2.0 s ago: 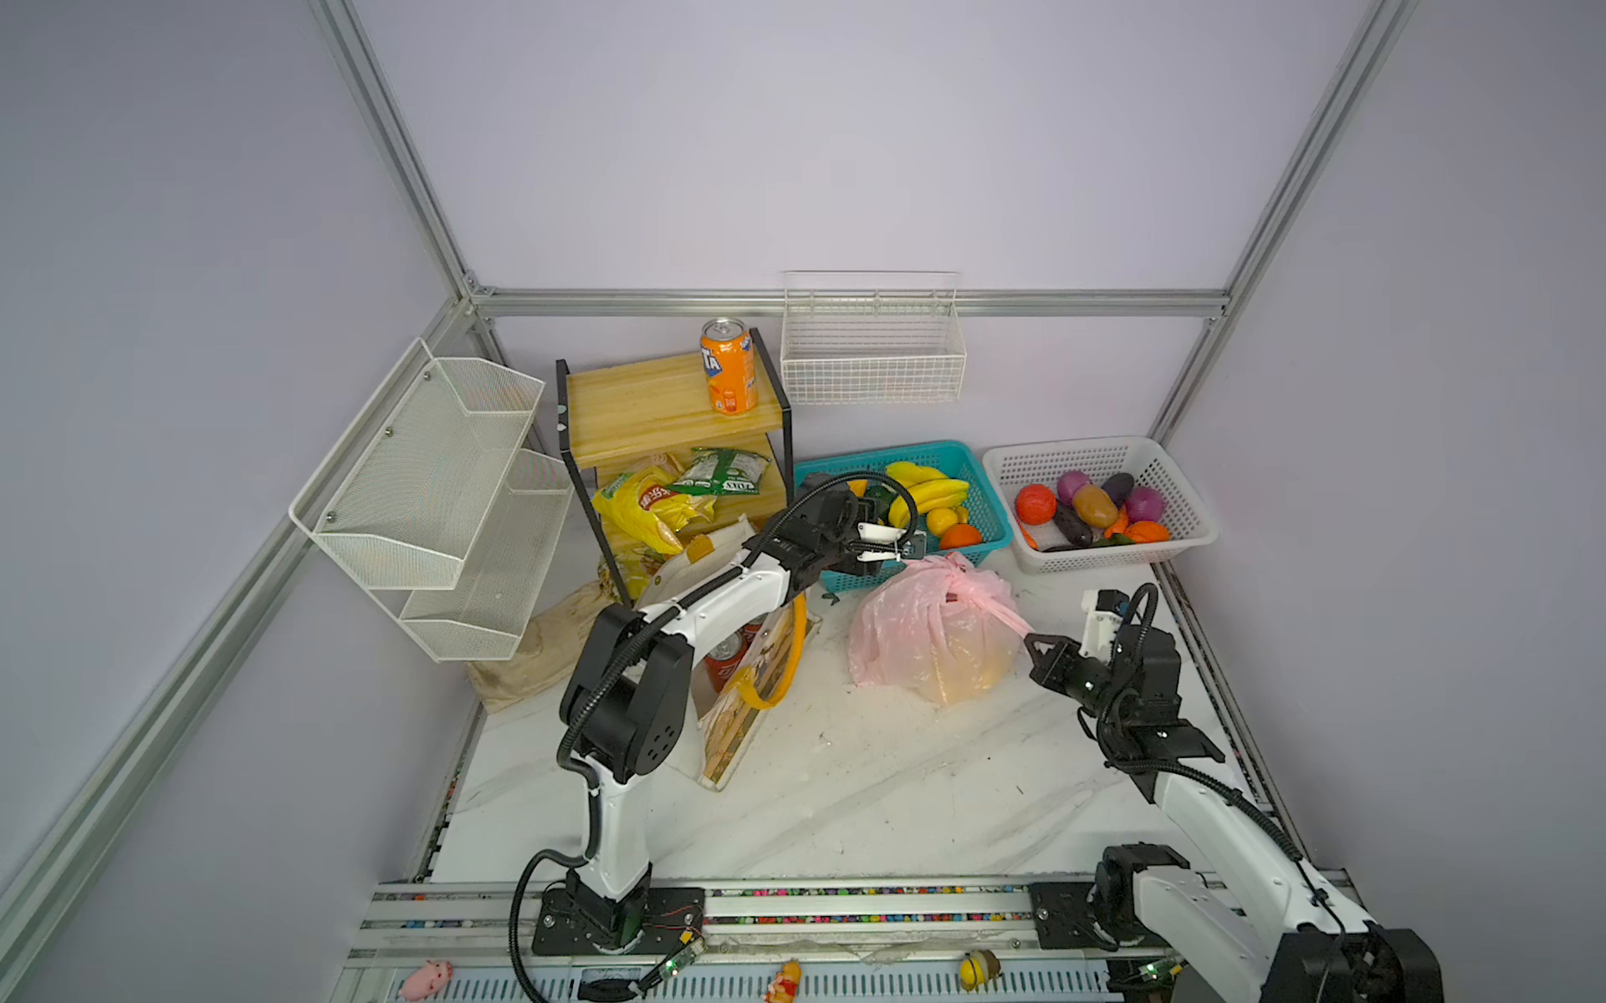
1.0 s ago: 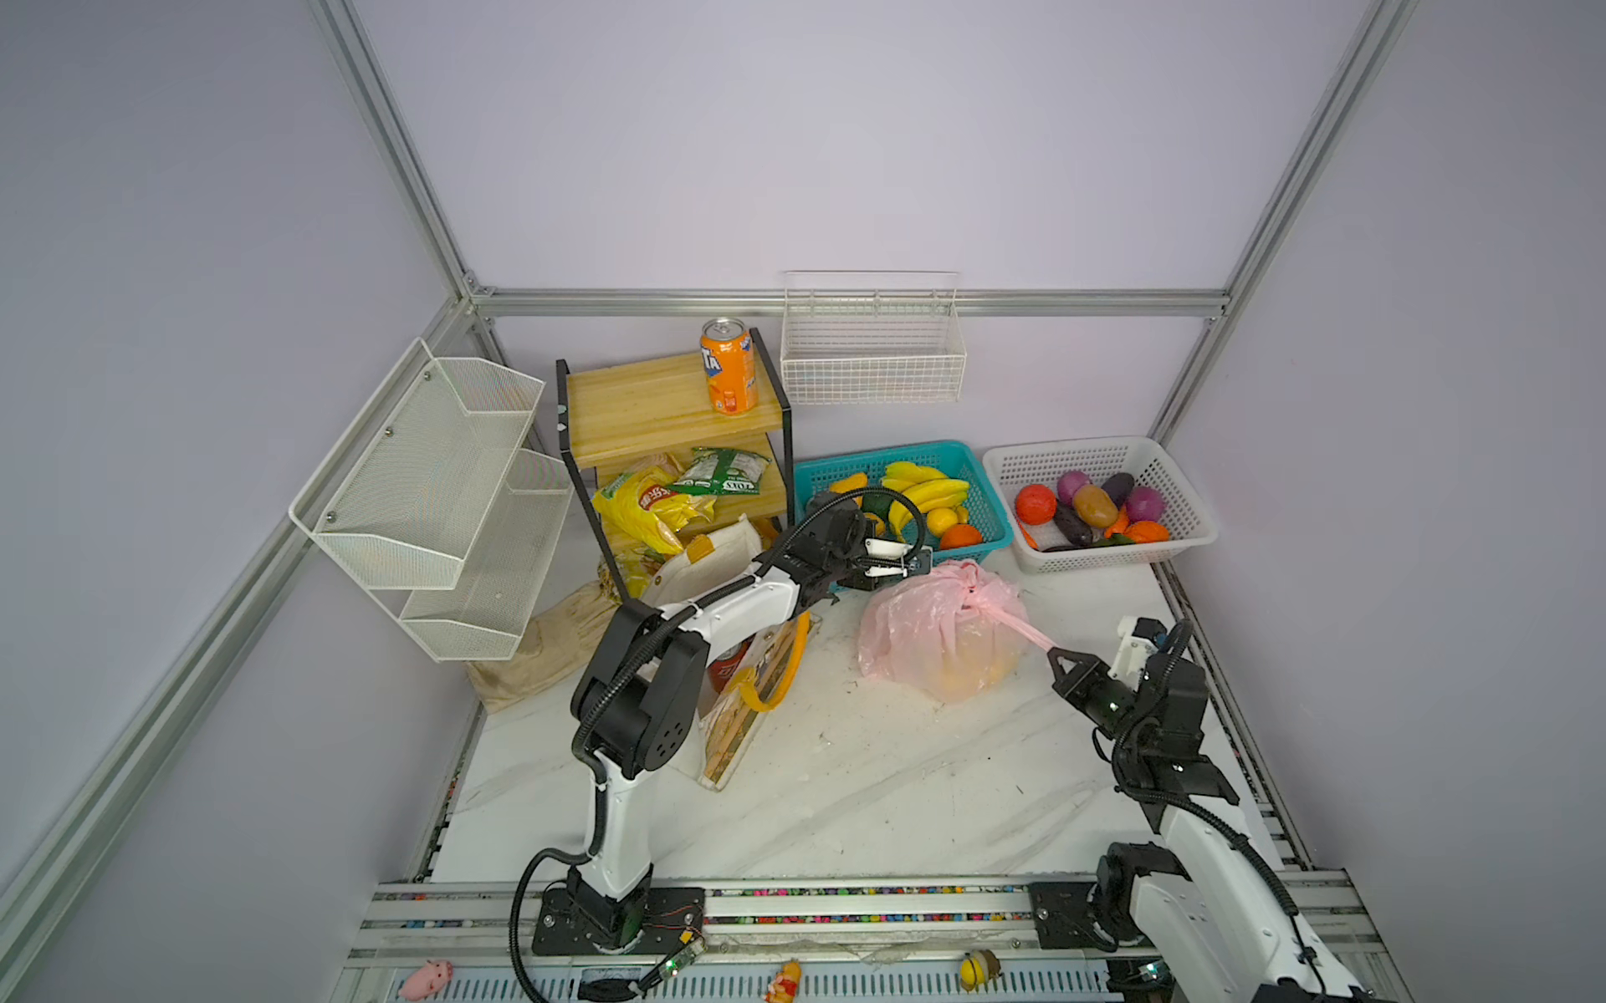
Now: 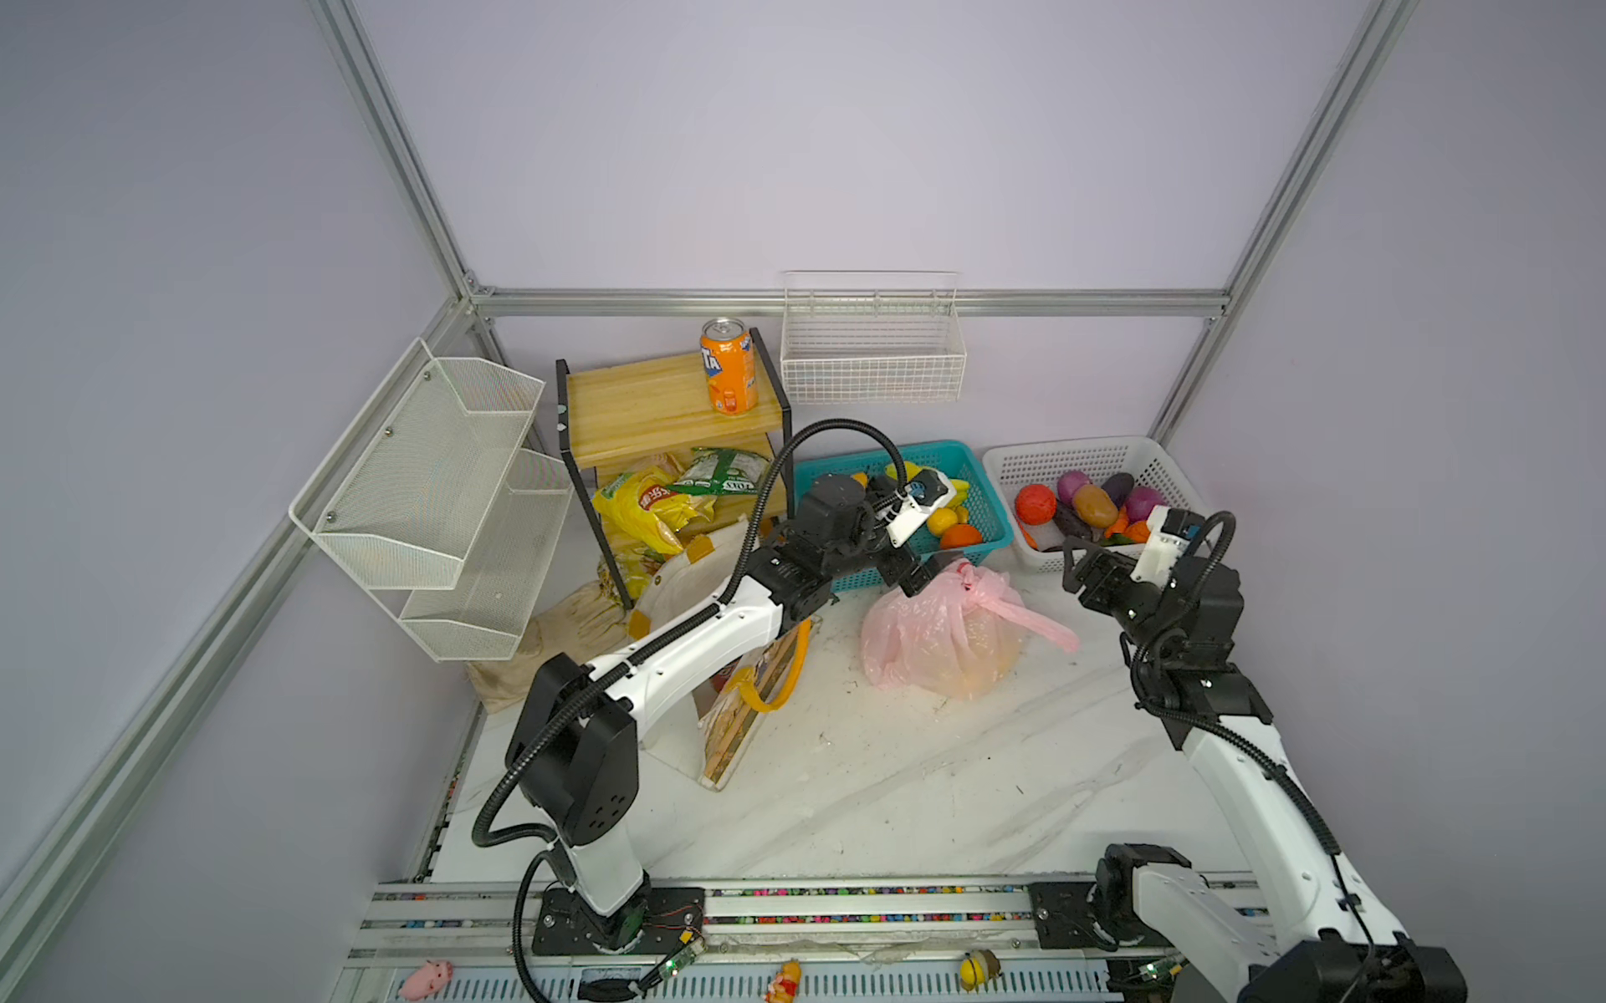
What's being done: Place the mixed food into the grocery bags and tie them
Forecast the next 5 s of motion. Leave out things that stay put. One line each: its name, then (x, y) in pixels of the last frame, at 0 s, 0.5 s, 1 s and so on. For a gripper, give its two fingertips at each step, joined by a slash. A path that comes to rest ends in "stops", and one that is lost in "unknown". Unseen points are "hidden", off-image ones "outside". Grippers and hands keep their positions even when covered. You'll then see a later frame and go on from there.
pink plastic bag: (944, 632) (944, 636) (944, 637) (937, 628) (936, 586) (869, 534) (703, 533) (709, 556) (719, 574) (720, 588) (725, 604)
robot's left gripper: (920, 493)/(959, 552) (953, 564)/(985, 616) (958, 587)/(974, 616) (959, 594)/(960, 596) (950, 547)/(952, 549) (866, 482)/(868, 483) (676, 483)/(679, 484) (692, 508)/(695, 508) (715, 524)/(717, 525) (719, 531)/(721, 532) (716, 576)/(718, 577)
robot's right gripper: (1070, 541)/(1114, 556) (1091, 519)/(1141, 538) (1082, 532)/(1131, 550) (1078, 538)/(1126, 555) (1115, 502)/(1171, 527) (1077, 505)/(1131, 520) (859, 589)/(900, 575) (775, 600)/(811, 589) (784, 593)/(792, 591) (792, 590)/(797, 589) (800, 590)/(805, 589)

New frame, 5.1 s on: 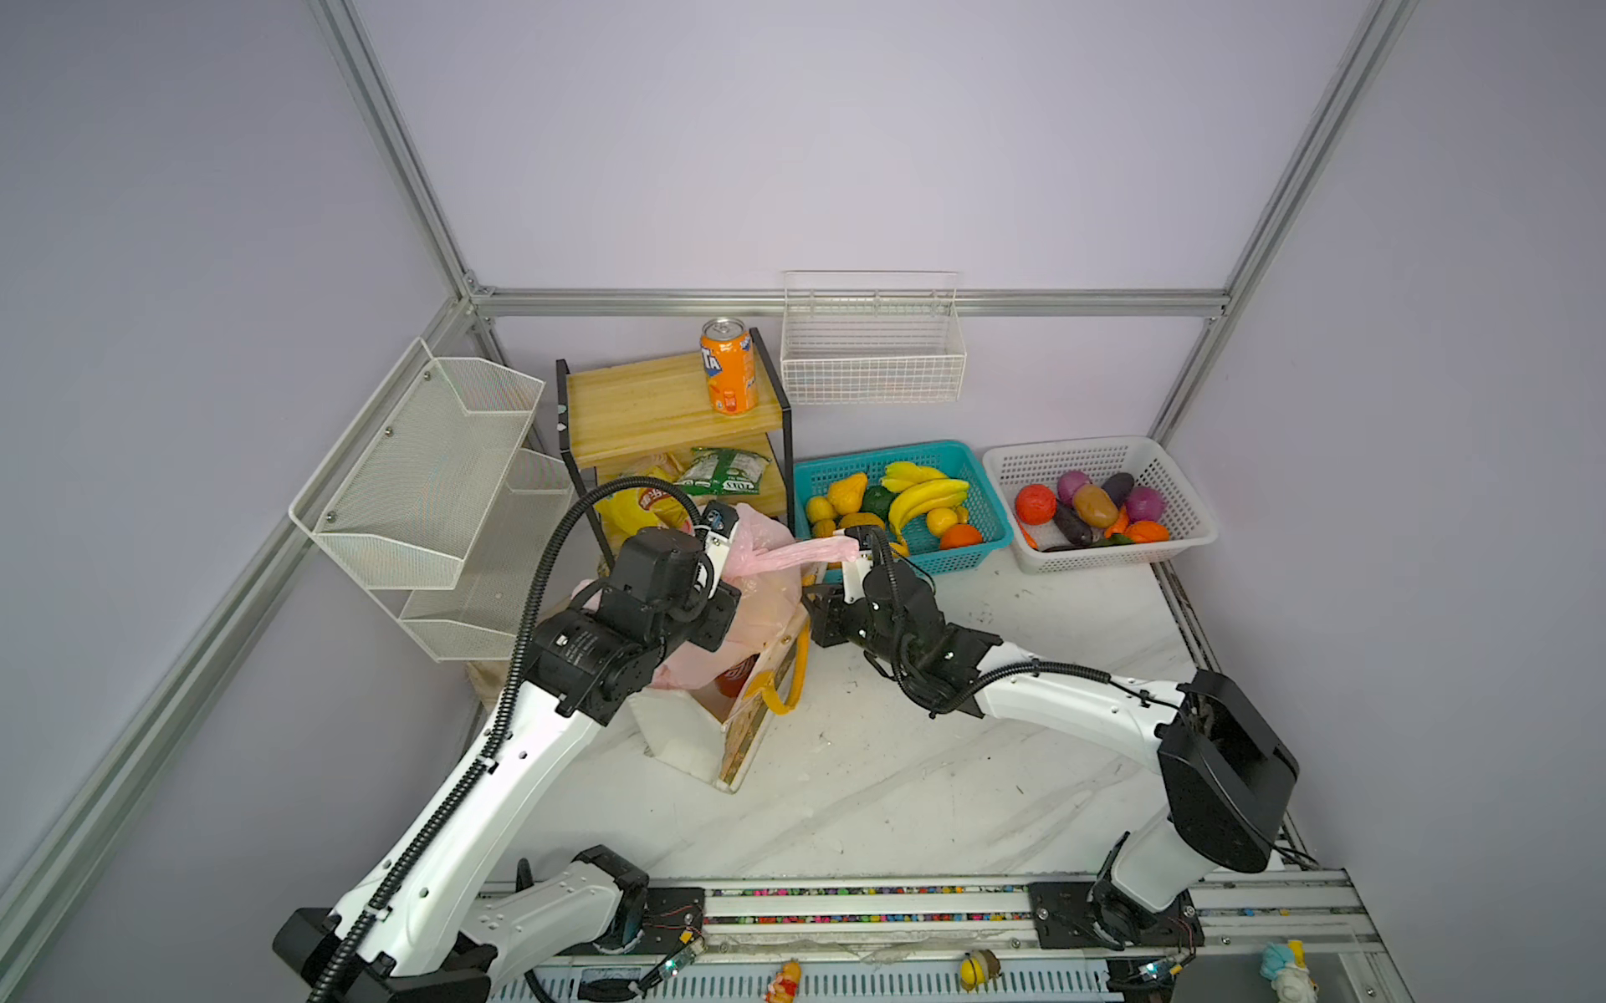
pink plastic bag: (725, 607) (740, 627) (743, 629) (743, 631) (745, 633) (754, 636) stops
robot's left gripper: (716, 581)/(718, 582) (747, 622)/(748, 623) (735, 632)/(750, 640) (727, 588)/(774, 609) (741, 547)/(788, 563) (737, 596)/(779, 604) (745, 595)/(789, 599) (717, 579)/(773, 585) (710, 641)/(752, 646) (736, 655)/(774, 663) (722, 586)/(774, 598)

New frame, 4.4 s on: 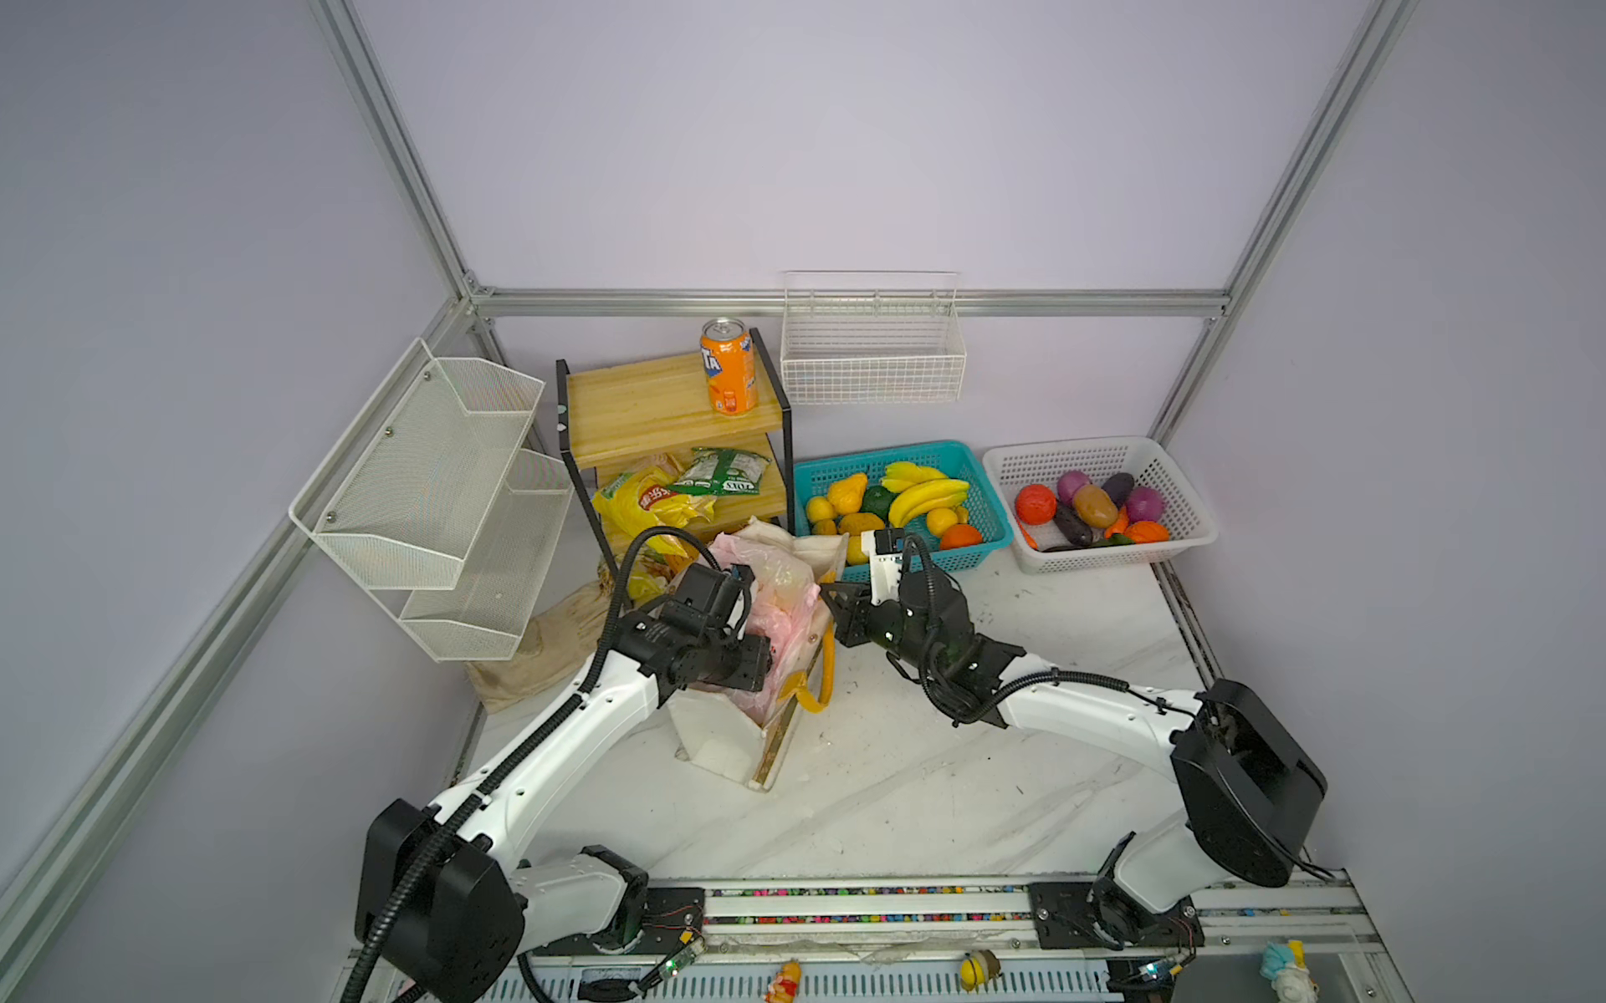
pink plastic bag: (763, 627) (760, 632) (756, 638) (757, 641) (758, 638) (762, 633) (764, 629) (763, 629) (765, 630) (781, 633) (796, 636)
white tote with yellow handles: (755, 657) (755, 658) (755, 659) (755, 659) (757, 659) (758, 658) (758, 657) (758, 657) (760, 657) (776, 661) (791, 664)
robot's left gripper: (734, 659)/(770, 665) (721, 621)/(772, 634) (757, 539)/(801, 548) (752, 584)/(790, 590) (745, 573)/(796, 581) (716, 603)/(767, 612) (723, 620)/(776, 628) (689, 597)/(748, 605) (692, 592)/(751, 601) stops
robot's right gripper: (821, 587)/(825, 586) (821, 588)/(825, 587) (823, 588)/(827, 587) (827, 588)/(832, 587) (825, 589)/(840, 585) (831, 580)/(862, 572) (856, 559)/(894, 551) (815, 604)/(848, 596) (813, 617)/(827, 616) (823, 619)/(825, 619) (869, 615)/(871, 615)

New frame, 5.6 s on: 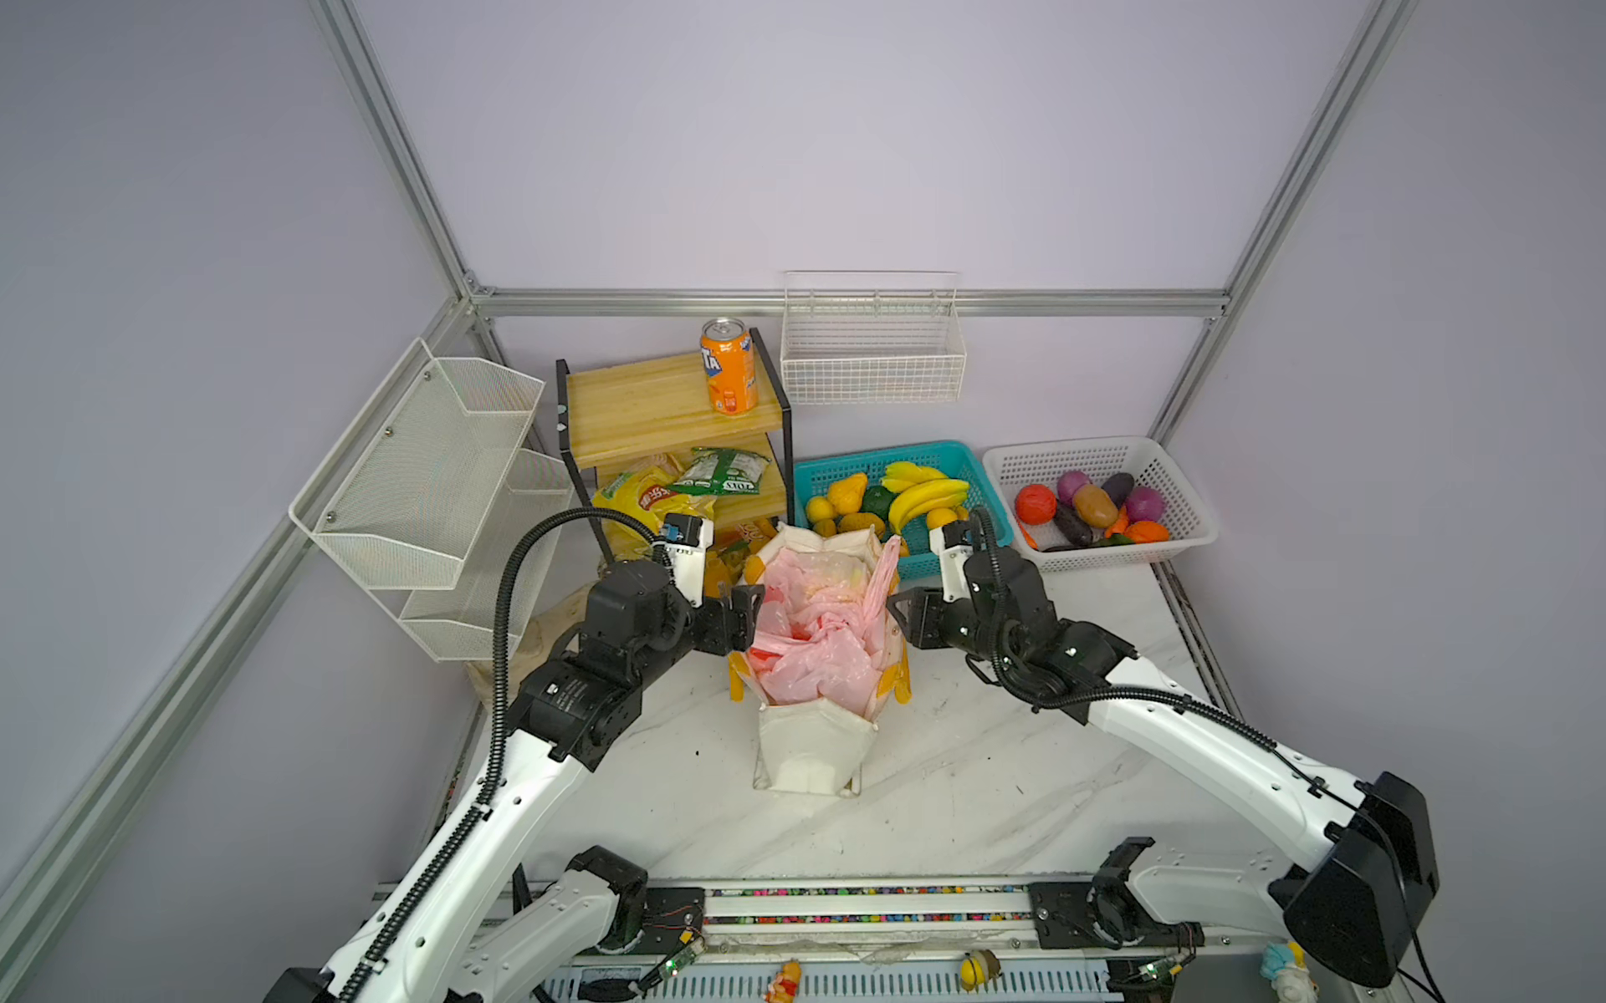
robot's left gripper: (704, 579)/(762, 590) (715, 534)/(767, 537) (806, 612)/(842, 624) (827, 632)/(859, 646) (835, 633)/(874, 651) (796, 564)/(853, 588) (641, 555)/(713, 549) stops
robot's right gripper: (890, 600)/(909, 599) (906, 557)/(939, 555) (893, 607)/(898, 606) (890, 603)/(891, 603) (894, 602)/(895, 602) (895, 579)/(926, 577) (953, 523)/(994, 524) (896, 552)/(917, 547) (864, 565)/(871, 563) (843, 583)/(852, 578) (889, 532)/(935, 519)

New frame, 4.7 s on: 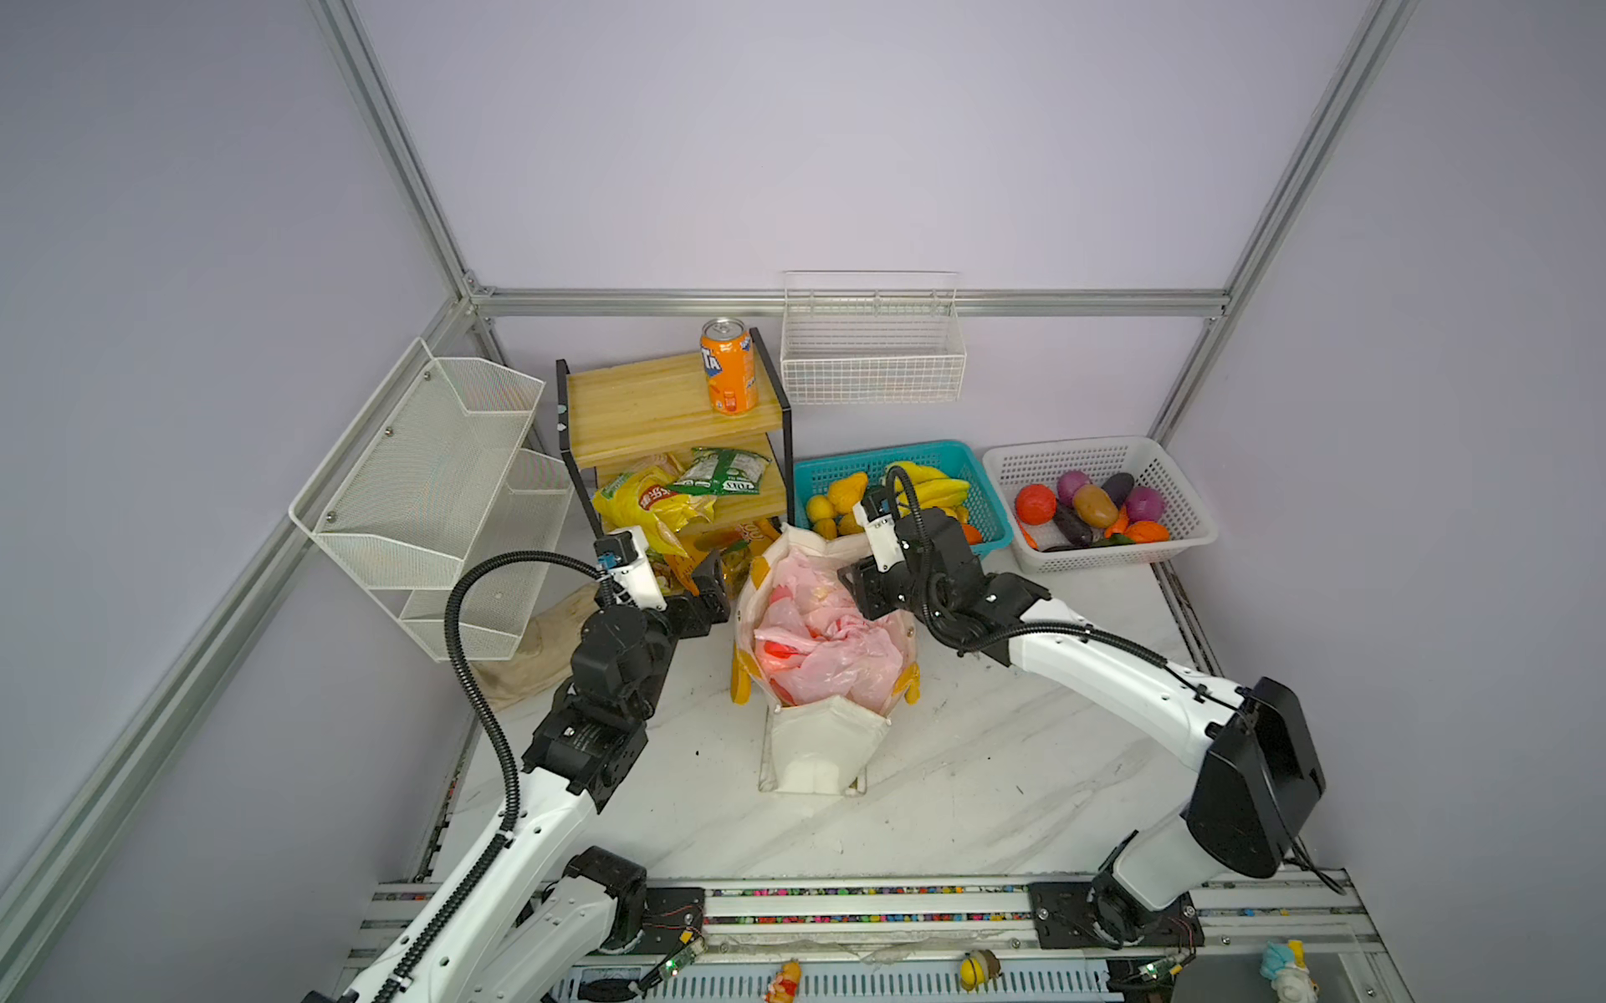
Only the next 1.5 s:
robot's left gripper: (648, 563)/(716, 554) (610, 577)/(677, 558) (606, 605)/(670, 592) (610, 618)/(672, 611)
robot's right gripper: (839, 573)/(860, 564) (972, 525)/(1035, 528) (995, 592)/(1056, 597) (1010, 571)/(1070, 573)

